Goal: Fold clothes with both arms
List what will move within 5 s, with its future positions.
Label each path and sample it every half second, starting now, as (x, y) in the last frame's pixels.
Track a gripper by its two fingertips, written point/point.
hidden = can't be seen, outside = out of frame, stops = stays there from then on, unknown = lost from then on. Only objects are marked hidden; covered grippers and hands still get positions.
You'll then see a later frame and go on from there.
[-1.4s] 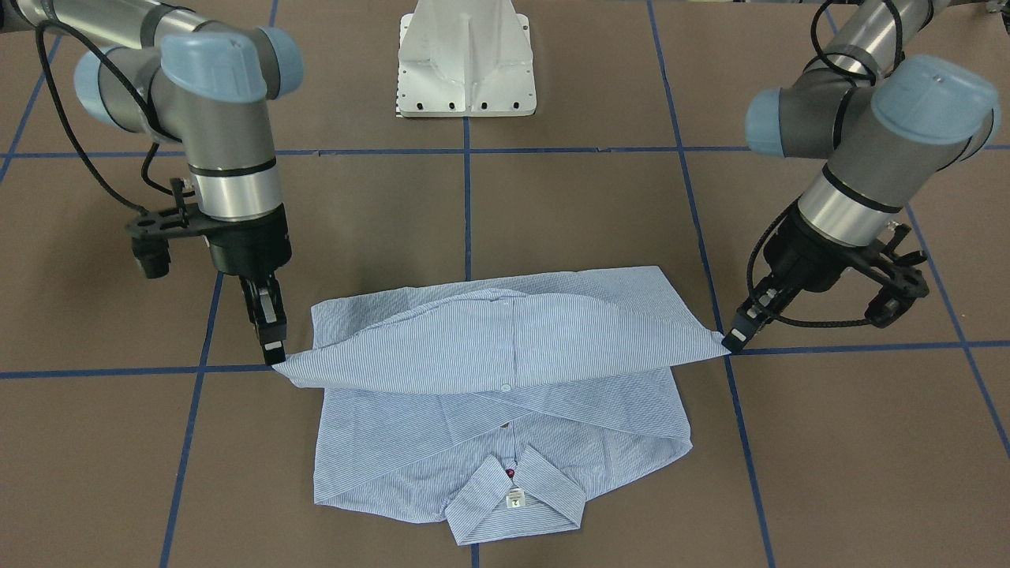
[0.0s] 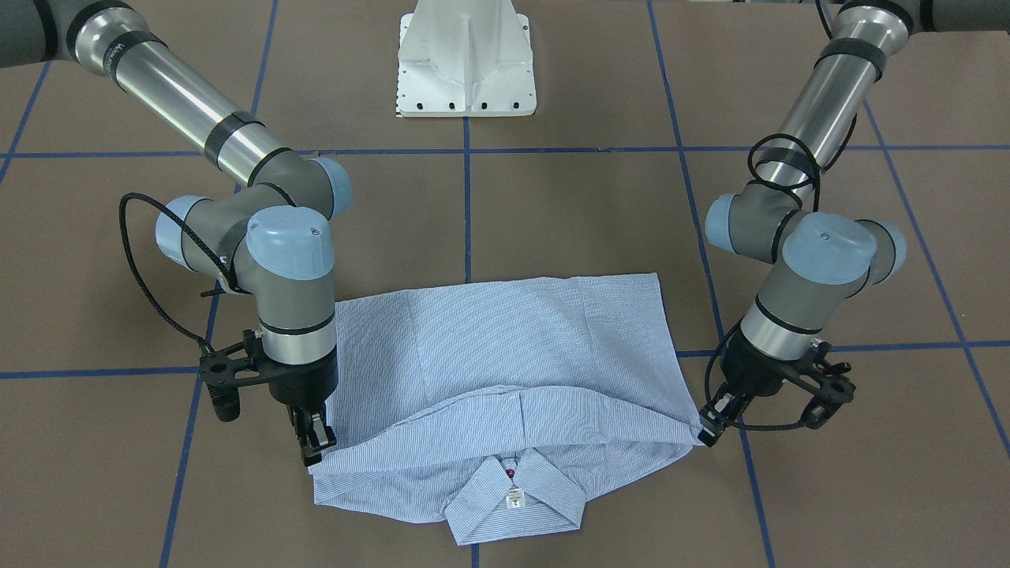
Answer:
light blue striped shirt: (499, 396) (499, 396) (499, 396) (499, 396) (499, 396) (499, 396) (499, 396) (471, 356) (441, 313) (413, 272) (407, 245)
robot's left gripper: (706, 442)/(705, 442) (718, 441)/(707, 449) (729, 430)/(700, 448) (736, 416)/(708, 431) (737, 414)/(709, 428) (743, 412)/(715, 426) (748, 411)/(722, 425) (749, 411)/(723, 425) (746, 408)/(719, 421) (716, 355)/(691, 363) (648, 263)/(625, 270)
robot's right gripper: (312, 463)/(311, 462) (310, 470)/(309, 468) (324, 462)/(311, 435) (332, 363)/(318, 340) (326, 329)/(311, 307) (328, 325)/(312, 303) (329, 320)/(319, 306) (325, 309)/(325, 309) (315, 245)/(315, 245) (330, 109)/(330, 109) (336, 43)/(324, 36)

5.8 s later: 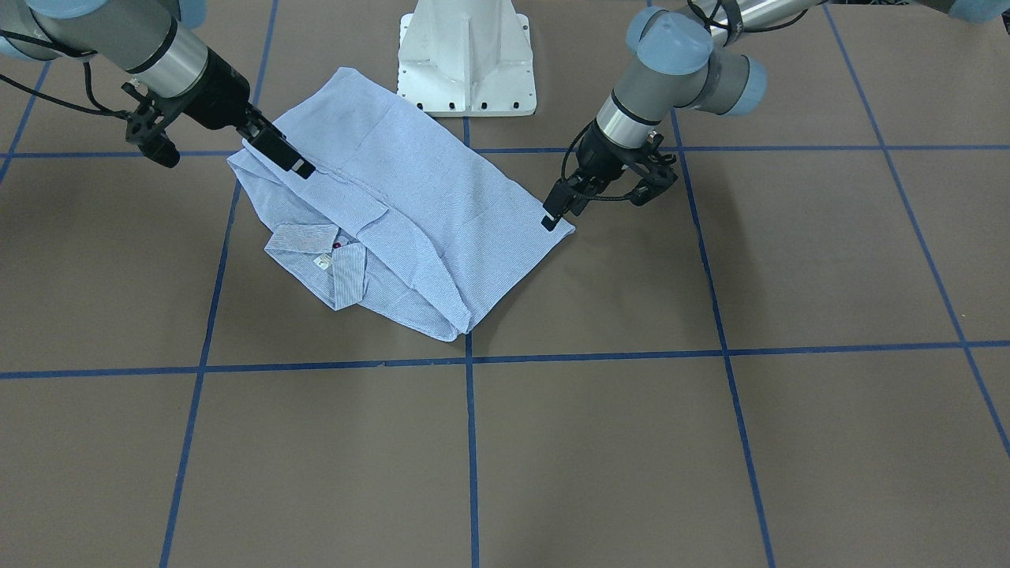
light blue striped shirt: (398, 205) (398, 205) (399, 205) (417, 220) (443, 248) (467, 294) (478, 316) stops
robot's left gripper: (571, 215)/(546, 228) (568, 219)/(544, 233) (566, 222)/(547, 234) (563, 238)/(563, 238) (599, 306)/(599, 307) (594, 429)/(594, 429) (616, 391)/(578, 402) (680, 321)/(634, 322) (707, 313)/(661, 313) (714, 312)/(668, 313) (717, 311)/(671, 312)
robot's right gripper: (311, 172)/(284, 144) (305, 208)/(279, 180) (310, 223)/(283, 195) (311, 233)/(284, 205) (312, 237)/(286, 209) (312, 240)/(287, 213) (346, 244)/(316, 222) (415, 216)/(365, 208) (430, 189)/(377, 196) (438, 178)/(390, 188) (430, 172)/(385, 182)

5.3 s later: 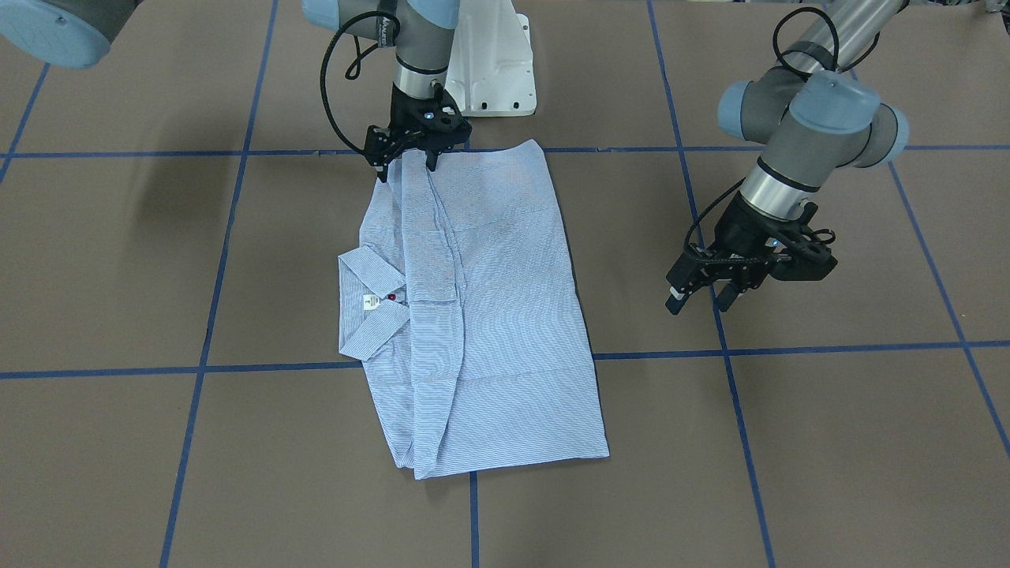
robot's left gripper: (716, 310)/(671, 312) (719, 306)/(674, 308) (720, 305)/(676, 307) (718, 304)/(674, 305) (714, 299)/(669, 299) (714, 298)/(669, 298) (714, 297)/(669, 297) (717, 293)/(672, 293) (726, 281)/(682, 280) stops
robot's right gripper: (428, 171)/(384, 181) (432, 174)/(388, 184) (428, 184)/(384, 193) (407, 196)/(361, 205) (364, 191)/(315, 199) (352, 181)/(300, 185) (345, 172)/(292, 175) (395, 205)/(342, 211) (424, 255)/(372, 266) (417, 283)/(365, 296) (340, 274)/(283, 289)

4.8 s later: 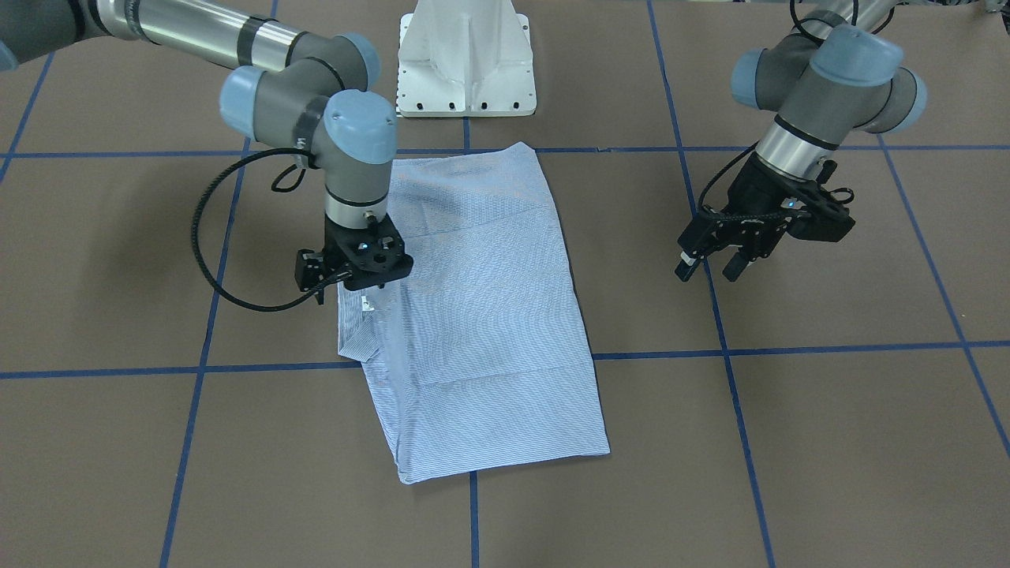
robot's left gripper: (725, 280)/(681, 279) (724, 279)/(679, 278) (723, 278)/(679, 276) (723, 277)/(679, 275) (723, 277)/(678, 274) (723, 276)/(678, 273) (722, 275)/(677, 272) (721, 274)/(677, 270) (722, 270)/(677, 267) (719, 263)/(675, 260) (673, 229)/(639, 232)
robot's right gripper: (378, 286)/(323, 301) (331, 255)/(272, 268) (374, 218)/(318, 210) (392, 210)/(360, 183) (393, 202)/(372, 174) (387, 201)/(367, 173) (389, 198)/(369, 170) (391, 194)/(373, 170) (386, 187)/(383, 183) (386, 182)/(385, 181) (383, 171)/(382, 170)

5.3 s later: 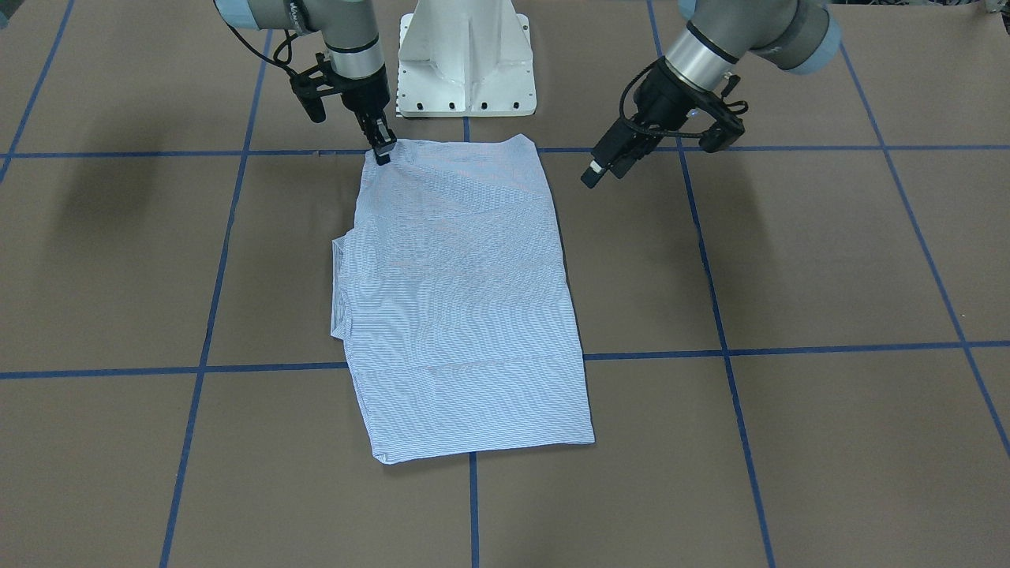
light blue striped shirt: (461, 301) (461, 301) (461, 301) (461, 301) (461, 301) (461, 301) (461, 301) (459, 294) (457, 282) (455, 271) (456, 302)
robot's left gripper: (614, 179)/(587, 187) (572, 148)/(546, 161) (554, 138)/(527, 151) (543, 138)/(518, 151) (537, 136)/(516, 146) (535, 139)/(517, 148) (525, 148)/(524, 148) (519, 134)/(519, 134) (515, 97)/(514, 97) (534, 111)/(534, 111) (554, 199)/(554, 199)
robot's right gripper: (384, 165)/(383, 163) (384, 163)/(383, 162) (384, 163)/(383, 162) (384, 163)/(383, 162) (385, 163)/(384, 161) (384, 163)/(384, 161) (385, 162)/(385, 161) (386, 159)/(385, 158) (377, 122)/(376, 121) (361, 146)/(361, 145) (363, 218)/(362, 217)

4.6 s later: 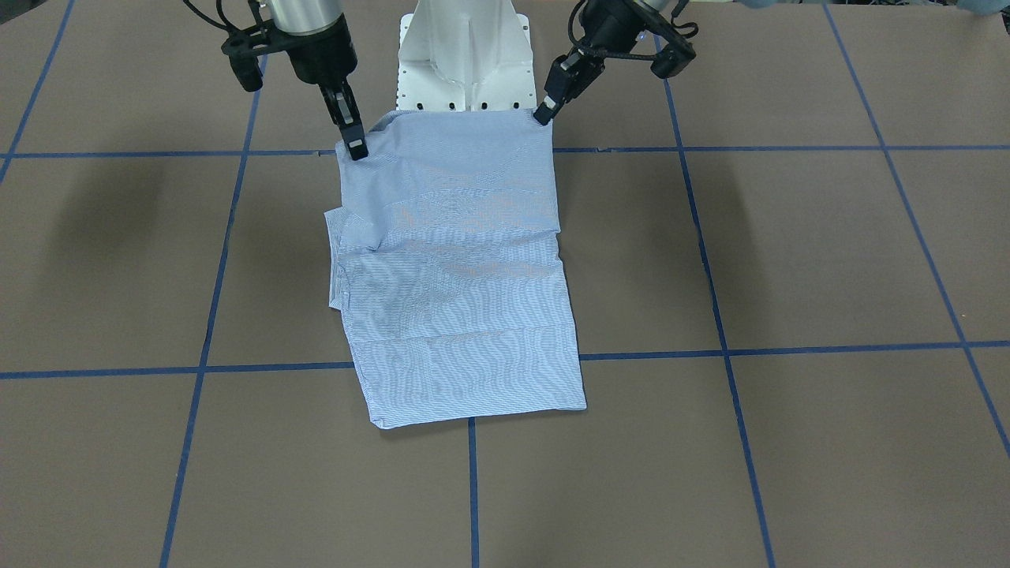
light blue striped shirt: (454, 268) (456, 307) (459, 318) (461, 328) stops
robot's left gripper: (540, 127)/(540, 127) (558, 220)/(558, 221) (570, 298)/(570, 298) (596, 380)/(586, 387) (647, 397)/(610, 420) (727, 370)/(678, 375) (908, 321)/(847, 305) outside/(1008, 251) outside outside outside
robot's right gripper: (361, 162)/(360, 160) (366, 235)/(365, 233) (378, 312)/(377, 311) (390, 403)/(379, 391) (352, 472)/(303, 431) (220, 457)/(164, 429) outside outside outside outside outside

